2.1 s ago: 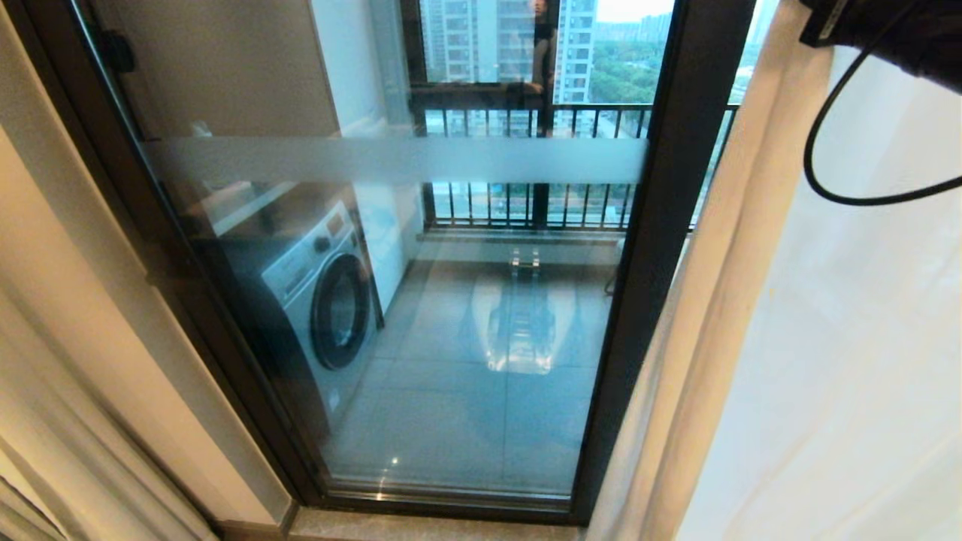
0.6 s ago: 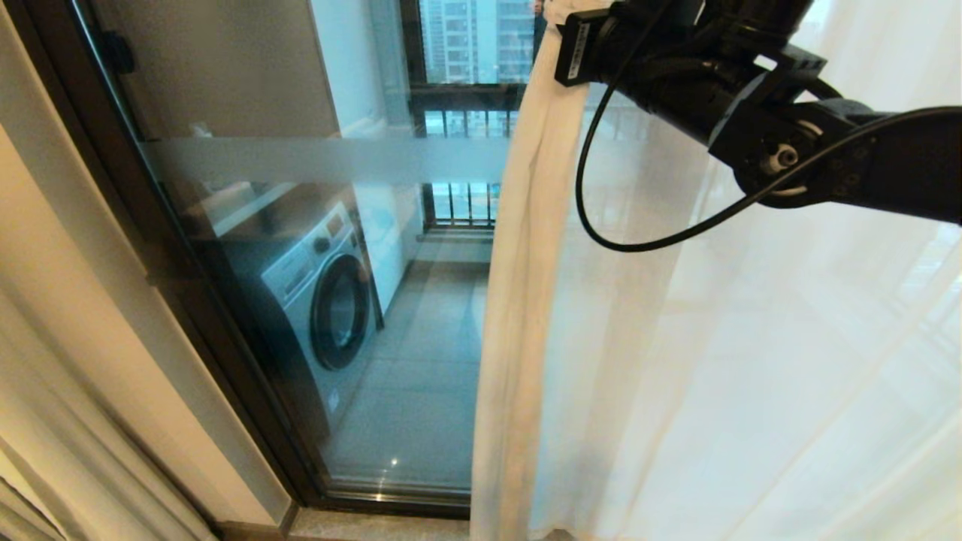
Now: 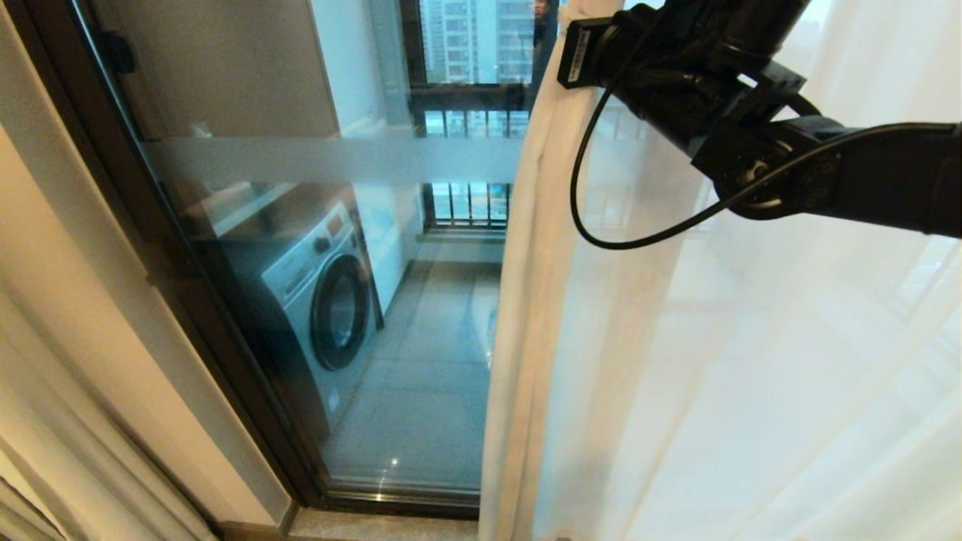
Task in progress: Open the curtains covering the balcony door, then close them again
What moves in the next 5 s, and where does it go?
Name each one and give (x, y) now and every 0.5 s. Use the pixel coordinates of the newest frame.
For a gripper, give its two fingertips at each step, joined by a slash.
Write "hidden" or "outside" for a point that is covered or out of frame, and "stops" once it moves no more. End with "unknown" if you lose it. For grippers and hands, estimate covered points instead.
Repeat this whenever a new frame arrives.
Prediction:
white sheer curtain: (734, 278) (744, 279) (753, 280) (759, 281) (767, 283) (782, 285) (793, 286) (799, 287) (787, 284) (779, 284) (776, 284)
right gripper: (562, 14)/(568, 9) (575, 23)/(589, 18) (573, 31)/(606, 24) (564, 33)/(622, 25) (599, 34)/(657, 26) (662, 76)/(733, 59) (730, 116)/(804, 95) (788, 152)/(812, 141) (858, 245)/(872, 236) outside outside

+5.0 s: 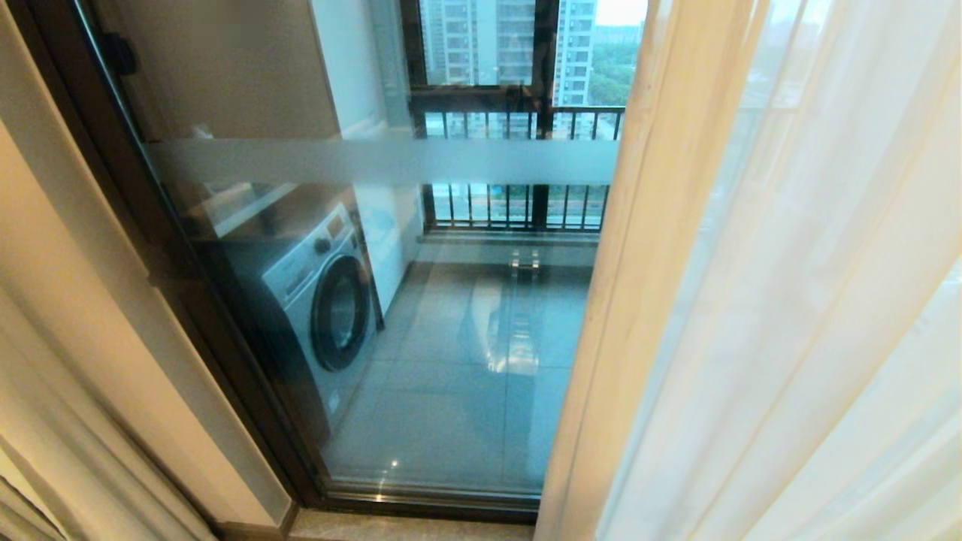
white sheer curtain: (776, 284) (779, 284) (785, 286) (787, 286) (786, 286) (784, 286) (796, 292) (822, 306) (850, 325) (871, 363) (884, 396)
cream sheer curtain: (68, 439) (68, 439) (68, 439) (68, 439) (68, 439) (68, 437) (75, 421) (86, 394) (96, 369) (106, 341) (115, 316)

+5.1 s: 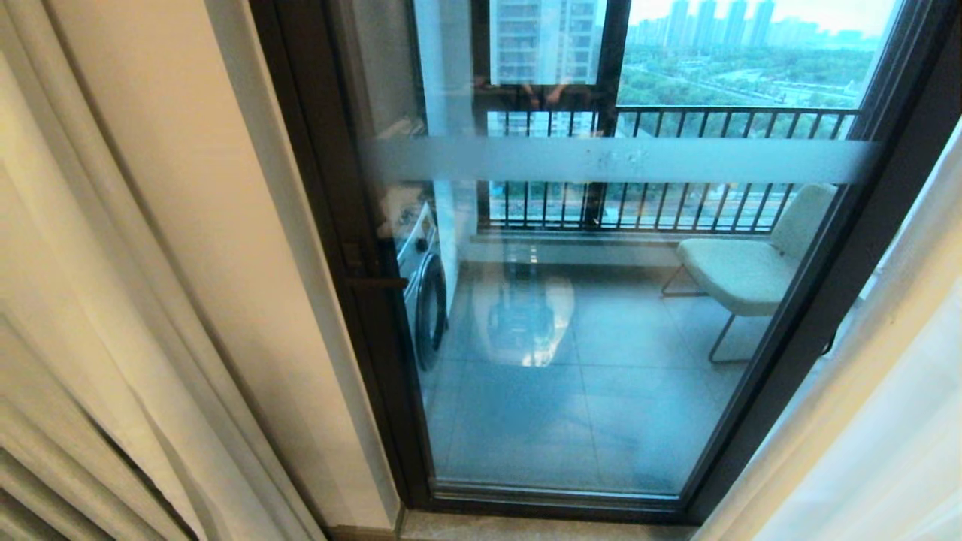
white sheer curtain: (885, 400) (885, 400) (885, 403) (889, 422) (891, 439) stops
cream sheer curtain: (116, 313) (115, 314) (111, 319) (106, 340) (101, 358) stops

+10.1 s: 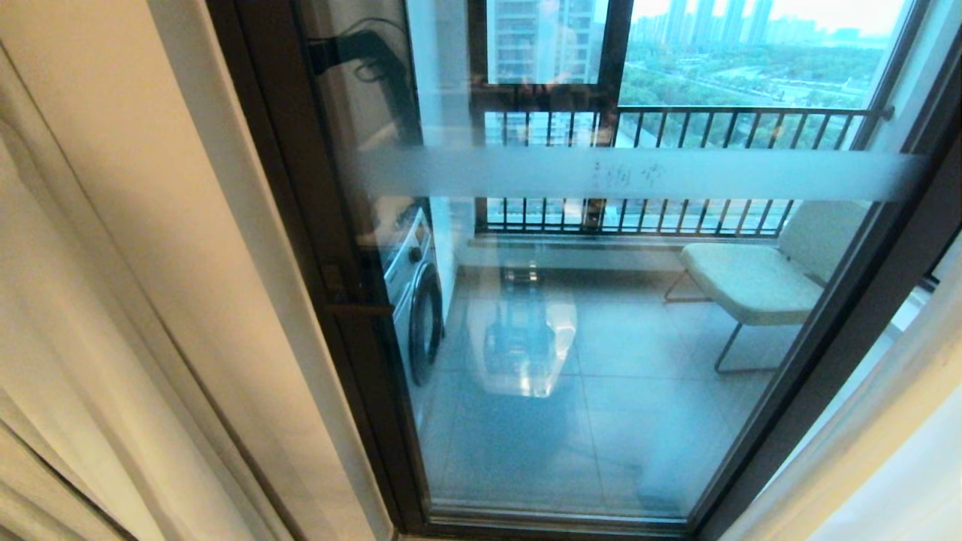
white sheer curtain: (891, 439) (891, 439) (891, 439) (891, 439) (891, 439) (891, 439) (891, 439) (891, 439) (891, 439) (891, 439) (884, 415)
cream sheer curtain: (98, 361) (102, 349) (116, 331) (131, 312) (145, 302) stops
left gripper: outside outside outside (68, 78)/(65, 74) (99, 66)/(96, 62) (118, 58)/(115, 53) (118, 63)/(115, 58) (129, 76)/(126, 72) (137, 89)/(134, 85) stops

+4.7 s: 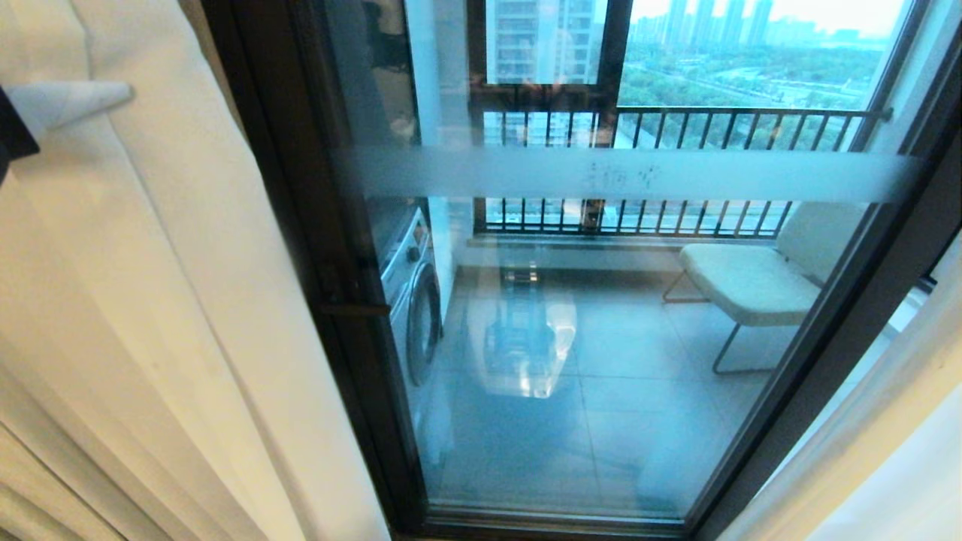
white sheer curtain: (891, 439) (877, 394) (852, 353) (826, 312) (790, 290) (746, 276) (712, 270) stops
cream sheer curtain: (150, 298) (145, 298) (147, 299) (150, 300) (149, 301) (149, 300) (154, 298) (158, 300) (160, 295) (164, 291) (177, 287)
left gripper: (129, 93)/(126, 89) (135, 92)/(132, 87) (135, 92)/(132, 88) (134, 93)/(131, 89) (134, 93)/(131, 89) (133, 94)/(130, 89) (139, 99)/(136, 95) (131, 97)/(128, 92) (140, 64)/(137, 59) (151, 30)/(148, 26) (165, 0)/(161, 0)

